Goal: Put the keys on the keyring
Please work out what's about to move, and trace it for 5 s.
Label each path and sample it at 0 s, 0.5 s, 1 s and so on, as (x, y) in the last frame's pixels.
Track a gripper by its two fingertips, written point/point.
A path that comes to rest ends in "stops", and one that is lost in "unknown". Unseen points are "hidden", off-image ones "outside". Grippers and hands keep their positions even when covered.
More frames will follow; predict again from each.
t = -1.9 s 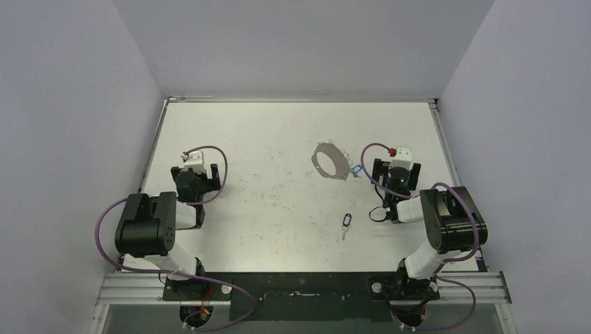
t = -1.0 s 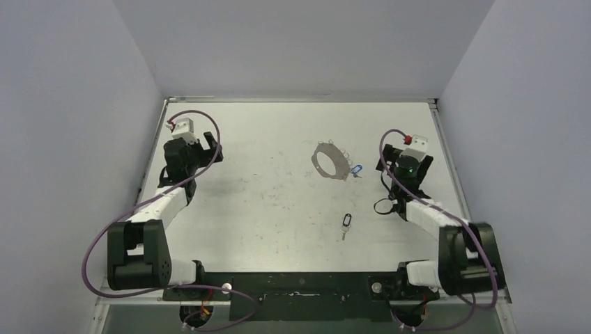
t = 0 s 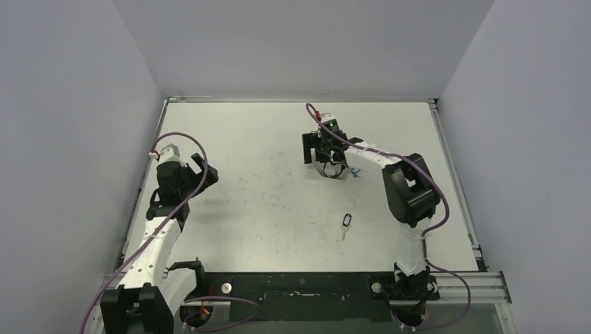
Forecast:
large flat metal keyring: (331, 161) (326, 166) (281, 210) (270, 223) (271, 222) (284, 214) stops
robot's left gripper: (192, 184)/(215, 170) (196, 182)/(219, 169) (209, 183)/(230, 172) (236, 224)/(256, 214) (239, 237)/(256, 226) (258, 210)/(274, 202) (254, 213)/(271, 206) (265, 206)/(273, 202) (255, 200)/(270, 198) (254, 219)/(267, 216) (268, 210)/(279, 208)
robot's right gripper: (306, 159)/(329, 155) (296, 169)/(317, 166) (260, 228)/(278, 220) (278, 210)/(298, 204) (284, 216)/(299, 214) (298, 218)/(315, 216) (306, 200)/(323, 198) (306, 215)/(313, 214) (297, 223)/(314, 219) (312, 215)/(327, 214) (301, 216)/(315, 214)

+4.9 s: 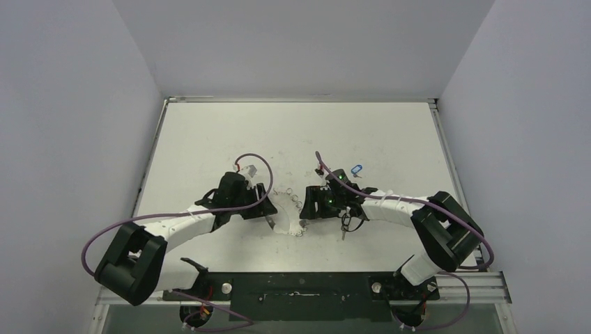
robot's left gripper: (264, 212)/(276, 211) (288, 201)/(295, 200) (301, 201)/(305, 200) (294, 200)/(301, 200) (303, 199)/(313, 203) (300, 202)/(309, 206) (295, 202)/(303, 206) (284, 207)/(294, 210) (272, 212)/(281, 214) (267, 210)/(276, 213) (263, 212)/(273, 215)
robot's right gripper: (301, 217)/(315, 215) (305, 212)/(319, 211) (310, 211)/(325, 209) (316, 206)/(331, 203) (333, 194)/(350, 193) (350, 194)/(367, 197) (343, 197)/(360, 200) (320, 208)/(335, 206) (306, 219)/(320, 208) (293, 222)/(303, 204) (295, 230)/(299, 216)

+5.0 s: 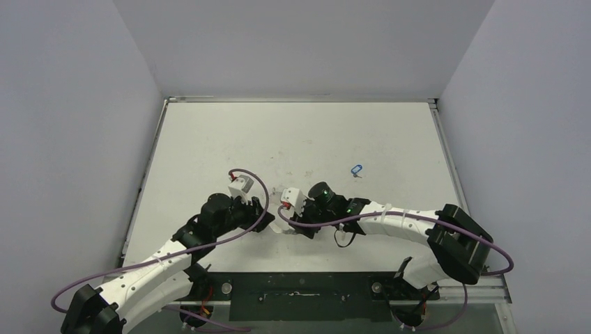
robot's left gripper: (263, 212)/(273, 216) (261, 213)/(271, 216) (260, 213)/(271, 216) (261, 214)/(271, 218) (261, 215)/(271, 220) (267, 215)/(276, 219) (275, 213)/(283, 218) (273, 211)/(281, 216) (269, 210)/(278, 215) (259, 207)/(268, 212) (247, 207)/(259, 210)
robot's right gripper: (295, 230)/(299, 217) (298, 231)/(300, 224) (298, 228)/(298, 226) (297, 220)/(298, 218) (298, 217)/(304, 207) (302, 220)/(309, 213) (301, 222)/(305, 219) (289, 211)/(294, 205) (297, 222)/(300, 213) (294, 224)/(295, 223) (291, 230)/(294, 218)

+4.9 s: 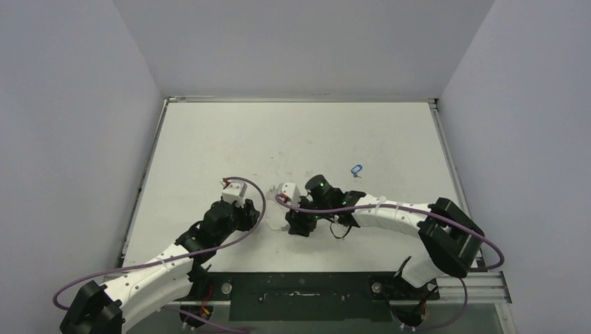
large flat metal keyring: (281, 209) (281, 210) (282, 210) (282, 209) (281, 207) (284, 212) (293, 223) (297, 227) (296, 225) (295, 223) (295, 220)
robot's left gripper: (246, 209)/(258, 212) (258, 191)/(269, 196) (266, 185)/(273, 188) (271, 184)/(273, 185) (270, 178)/(272, 179) (276, 190)/(278, 191) (287, 204)/(287, 206) (293, 211)/(293, 214) (293, 210)/(293, 212) stops
robot's right gripper: (290, 231)/(292, 221) (300, 221)/(307, 209) (305, 222)/(312, 211) (306, 223)/(313, 212) (304, 222)/(314, 207) (304, 216)/(313, 196) (297, 214)/(302, 194) (294, 214)/(295, 199) (293, 218)/(295, 201) (290, 218)/(293, 206) (289, 214)/(292, 203)

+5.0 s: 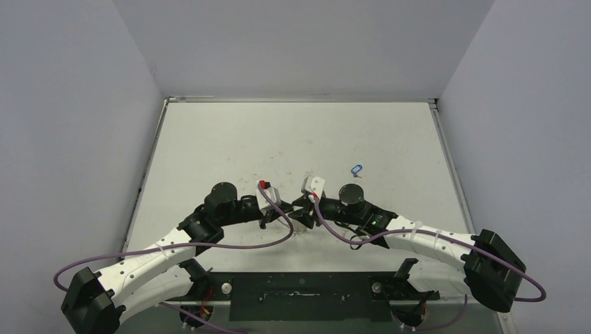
robot's left gripper: (293, 206)/(293, 208) (292, 206)/(293, 208) (288, 203)/(289, 205) (287, 200)/(288, 202) (287, 200)/(288, 202) (286, 199)/(287, 201) (282, 197)/(286, 203) (279, 196)/(285, 207) (286, 201)/(288, 206) stops
robot's right gripper: (289, 213)/(292, 203) (290, 212)/(292, 205) (292, 219)/(300, 195) (290, 219)/(300, 194) (281, 214)/(291, 193) (281, 205)/(282, 201) (282, 204)/(283, 202) (284, 207)/(285, 205) stops

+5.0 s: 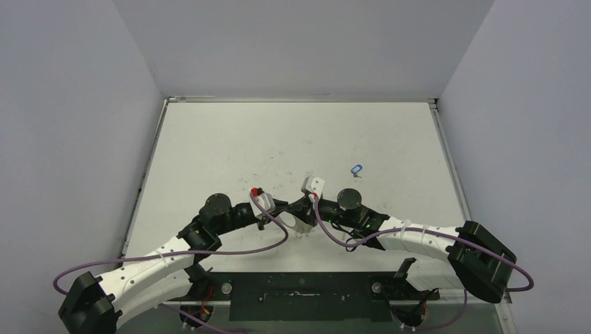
large flat metal keyring: (295, 220) (295, 219) (288, 217) (281, 219) (275, 222) (274, 221) (275, 221) (277, 219) (281, 219) (287, 220) (262, 226)
key with black tag: hidden hidden (346, 225) (346, 225) (346, 225) (346, 225) (346, 225) (339, 230) (335, 224) (334, 209) (333, 207)
robot's left gripper: (288, 202)/(289, 206) (288, 203)/(289, 205) (280, 203)/(281, 205) (270, 204)/(271, 206) (262, 209)/(263, 211) (264, 211)/(265, 213) (269, 210)/(270, 212) (271, 208)/(272, 211) (272, 211)/(273, 213) (274, 215)/(275, 217) (258, 212)/(259, 214)
robot's right gripper: (285, 209)/(286, 207) (286, 209)/(287, 206) (289, 213)/(301, 184) (315, 189)/(340, 177) (333, 210)/(356, 208) (348, 226)/(361, 228) (348, 221)/(356, 223) (340, 226)/(344, 227) (341, 225)/(343, 225) (337, 207)/(339, 207) (335, 205)/(337, 204)

